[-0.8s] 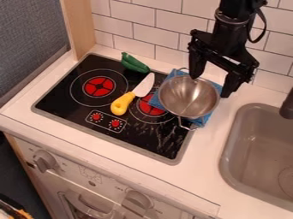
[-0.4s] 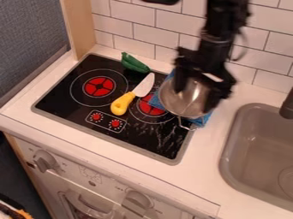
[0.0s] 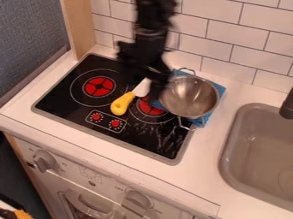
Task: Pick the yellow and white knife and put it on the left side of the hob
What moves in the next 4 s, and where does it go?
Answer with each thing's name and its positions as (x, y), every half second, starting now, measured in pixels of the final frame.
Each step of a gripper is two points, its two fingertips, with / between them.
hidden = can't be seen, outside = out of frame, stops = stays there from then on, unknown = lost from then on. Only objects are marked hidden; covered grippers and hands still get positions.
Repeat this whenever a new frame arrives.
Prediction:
yellow and white knife: (132, 95) (133, 94) (134, 94) (134, 94) (137, 97) (144, 96) (102, 92) (58, 88) (56, 85)
steel bowl with handles: (189, 97) (189, 97) (189, 97) (190, 97) (190, 97) (196, 98) stops
black robot gripper: (126, 84)/(152, 100) (123, 88)/(148, 103) (119, 92)/(144, 106) (116, 96)/(140, 109) (122, 103)/(137, 114) (128, 104)/(139, 116) (81, 103)/(96, 114) (33, 103)/(51, 111) (32, 100)/(49, 108)

